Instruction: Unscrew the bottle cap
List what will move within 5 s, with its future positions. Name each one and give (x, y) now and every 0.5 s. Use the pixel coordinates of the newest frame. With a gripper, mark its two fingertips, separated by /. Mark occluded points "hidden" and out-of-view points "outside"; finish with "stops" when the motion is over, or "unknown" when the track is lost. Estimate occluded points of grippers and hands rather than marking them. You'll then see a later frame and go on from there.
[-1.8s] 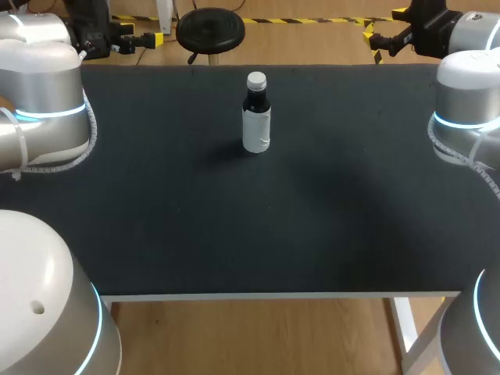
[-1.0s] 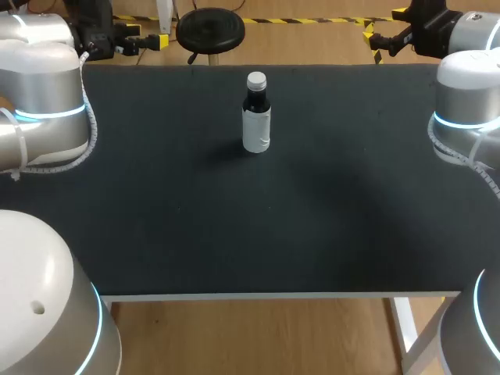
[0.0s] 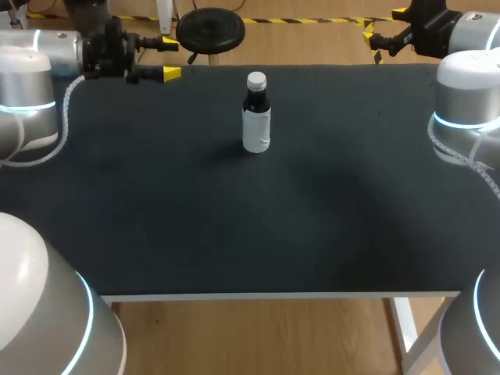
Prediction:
dark bottle with white label: (256, 116) (256, 116) (256, 116) (256, 116) (257, 116) (257, 116) (259, 112) (252, 107) stops
white bottle cap: (256, 80) (256, 80) (256, 80) (257, 80) (257, 80) (258, 80) (260, 76) (252, 72) (245, 73) stops
robot's left gripper: (181, 46)/(182, 68) (217, 54)/(212, 75) (248, 70)/(237, 91) (262, 74)/(249, 95) (270, 74)/(256, 94) (275, 75)/(261, 96) (274, 79)/(266, 91) (263, 78)/(256, 88) (257, 78)/(250, 89) stops

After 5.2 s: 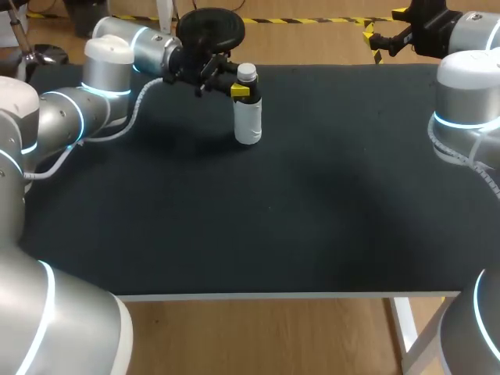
robot's right gripper: (363, 34)/(389, 15) (342, 36)/(365, 19) (301, 66)/(326, 52) (264, 80)/(290, 65) (243, 82)/(270, 67) (233, 82)/(261, 67) (224, 76)/(252, 62) (222, 73)/(249, 60) (232, 68)/(243, 62) (229, 67)/(238, 60) (236, 72)/(240, 63)

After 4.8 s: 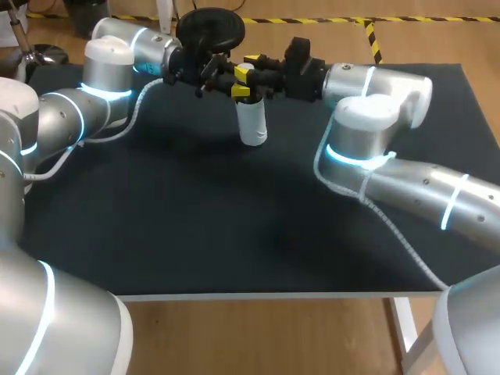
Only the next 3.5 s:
white bottle cap: (245, 72) (245, 74) (245, 76) (244, 76) (247, 68) (263, 55) (314, 64) (337, 90)
robot's right gripper: (234, 69)/(241, 61) (234, 74)/(236, 66) (238, 78)/(234, 70) (239, 79)/(232, 72) (236, 75)/(228, 69) (260, 52)/(253, 45) (317, 63)/(312, 57) (332, 99)/(329, 94)

